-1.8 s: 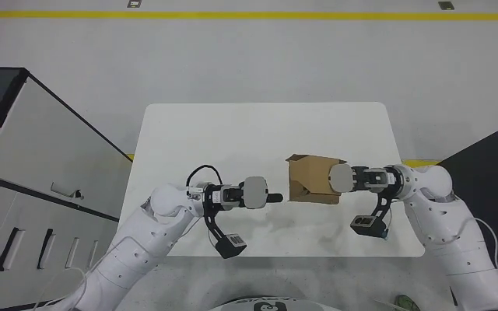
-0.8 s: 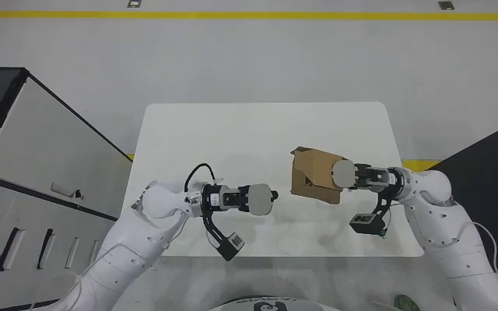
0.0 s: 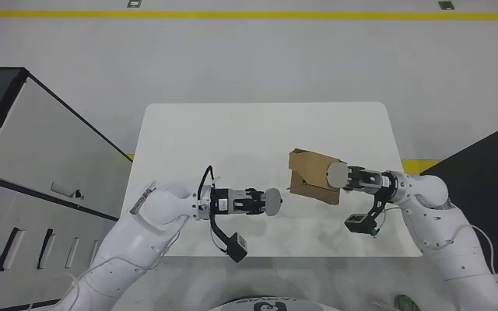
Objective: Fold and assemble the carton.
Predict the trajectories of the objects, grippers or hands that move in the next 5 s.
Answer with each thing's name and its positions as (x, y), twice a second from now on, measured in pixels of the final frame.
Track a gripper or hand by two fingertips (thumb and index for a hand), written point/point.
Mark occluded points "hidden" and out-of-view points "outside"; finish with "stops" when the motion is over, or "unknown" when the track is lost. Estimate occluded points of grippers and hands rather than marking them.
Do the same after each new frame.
brown cardboard carton: (315, 176) (313, 181) (310, 186) (309, 189) (309, 192) (307, 193) (308, 195) (308, 197) stops
robot's left gripper: (283, 201)/(283, 201) (291, 201)/(291, 201) (296, 207)/(295, 207) (287, 197)/(287, 197) (288, 200)/(288, 200) (292, 203)/(292, 203) (296, 207)/(296, 207) (284, 189)/(284, 189) (280, 172)/(280, 172) (285, 176)/(285, 176) (288, 183)/(288, 183)
robot's right gripper: (324, 173)/(325, 173) (320, 180)/(320, 180) (315, 187)/(315, 187) (317, 187)/(317, 187) (315, 190)/(315, 190) (313, 191)/(313, 191) (313, 192)/(313, 191) (315, 192)/(316, 192) (314, 198)/(314, 198) stops

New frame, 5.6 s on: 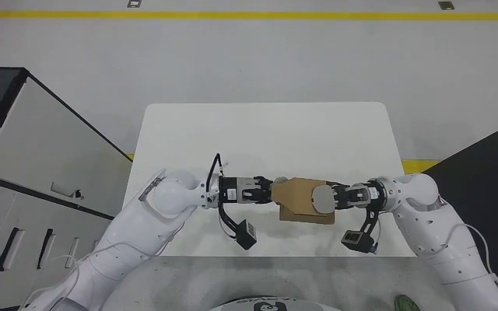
brown cardboard carton: (306, 200) (306, 199) (304, 200) (304, 200) (308, 196) (310, 194) (314, 194) (312, 194) (311, 195) (314, 198) (316, 197)
robot's left gripper: (292, 189)/(292, 189) (288, 187)/(288, 187) (294, 191)/(294, 190) (294, 191)/(294, 191) (286, 180)/(286, 180) (278, 179)/(275, 174) (270, 183)/(255, 164) (272, 172)/(262, 164) (266, 167)/(265, 167) (269, 171)/(268, 171) (281, 187)/(281, 187)

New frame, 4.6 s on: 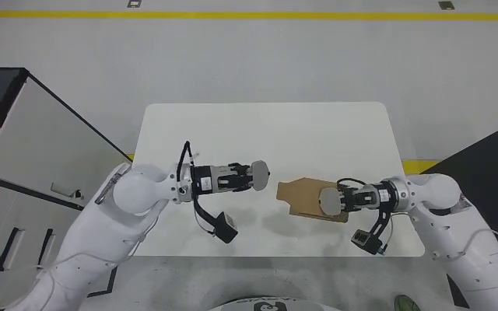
robot's left gripper: (271, 173)/(270, 173) (284, 185)/(284, 185) (289, 184)/(288, 184) (295, 192)/(295, 192) (296, 191)/(296, 191) (292, 186)/(292, 186) (292, 186)/(292, 185) (297, 192)/(297, 192) (301, 195)/(300, 195) (301, 197)/(301, 197) (297, 187)/(297, 187)

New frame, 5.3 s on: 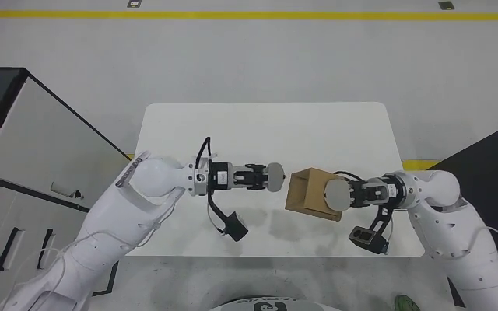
brown cardboard carton: (315, 194) (315, 194) (318, 178) (320, 164) (320, 164) (319, 161) (314, 152) (305, 157) (308, 156) (315, 153) (325, 155)
robot's left gripper: (286, 177)/(286, 177) (280, 173)/(280, 173) (279, 174)/(266, 173) (280, 184)/(266, 181) (280, 184)/(266, 181) (280, 184)/(266, 181) (280, 184)/(266, 181) (280, 184)/(266, 181) (280, 184)/(266, 181) (285, 181)/(268, 179) (289, 174)/(270, 178)
robot's right gripper: (322, 195)/(322, 195) (324, 195)/(324, 196) (343, 176)/(343, 176) (335, 162)/(335, 162) (335, 162)/(335, 162) (335, 159)/(335, 159) (331, 145)/(331, 145) (318, 151)/(319, 151) (318, 152)/(319, 152) (333, 148)/(333, 148) (334, 152)/(334, 152)

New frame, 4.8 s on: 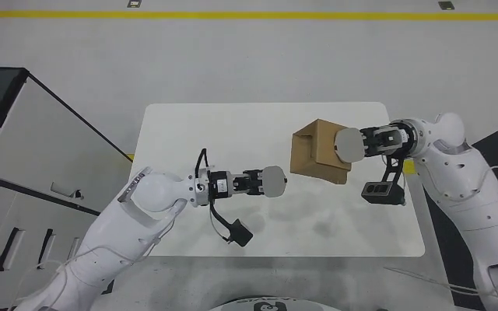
brown cardboard carton: (321, 152) (331, 160) (328, 162) (325, 165) (318, 169) (312, 171) (308, 172) (305, 173) (304, 175) (300, 172) (301, 172)
hand on the left: outside outside (30, 33)/(32, 37) (149, 5)/(146, 9) (218, 6)/(215, 9) (339, 4)/(334, 9) (345, 25)/(342, 30) (376, 36)/(372, 42) (400, 57)/(395, 63) (412, 65)/(407, 71) (438, 62)/(440, 68)
robot's left gripper: (286, 181)/(268, 179) (287, 164)/(271, 185) (279, 150)/(271, 189) (284, 154)/(275, 204) (277, 143)/(278, 199) (277, 142)/(281, 200) (282, 144)/(284, 202) (285, 150)/(286, 199) (284, 146)/(284, 204) (288, 149)/(288, 199) (291, 158)/(291, 189)
robot's right gripper: (333, 147)/(334, 147) (332, 160)/(332, 160) (324, 165)/(324, 165) (316, 170)/(316, 170) (310, 175)/(310, 175) (305, 178)/(305, 178) (299, 181)/(299, 181) (296, 182)/(296, 182) (296, 183)/(296, 184) (293, 181)/(293, 182) (294, 177)/(295, 180)

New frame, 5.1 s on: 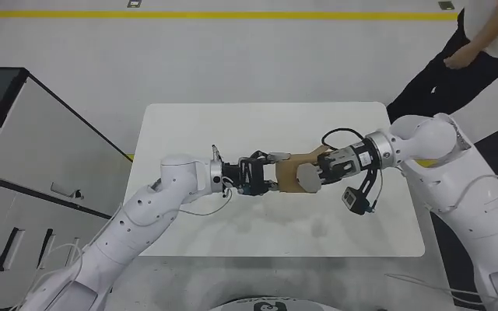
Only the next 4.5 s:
brown cardboard carton: (301, 172) (303, 171) (309, 176) (317, 187) (316, 188) (312, 185) stops
robot's left gripper: (290, 158)/(291, 188) (286, 154)/(287, 186) (291, 166)/(290, 202) (298, 170)/(296, 206) (295, 169)/(293, 205) (292, 167)/(291, 202) (289, 164)/(288, 199) (289, 164)/(289, 199) (289, 165)/(289, 199) (286, 162)/(286, 196)
robot's right gripper: (295, 174)/(297, 182) (318, 154)/(336, 171) (360, 143)/(362, 144) (363, 142)/(364, 142) (366, 147)/(366, 147) (339, 155)/(339, 155) (327, 160)/(327, 160) (316, 167)/(316, 167) stops

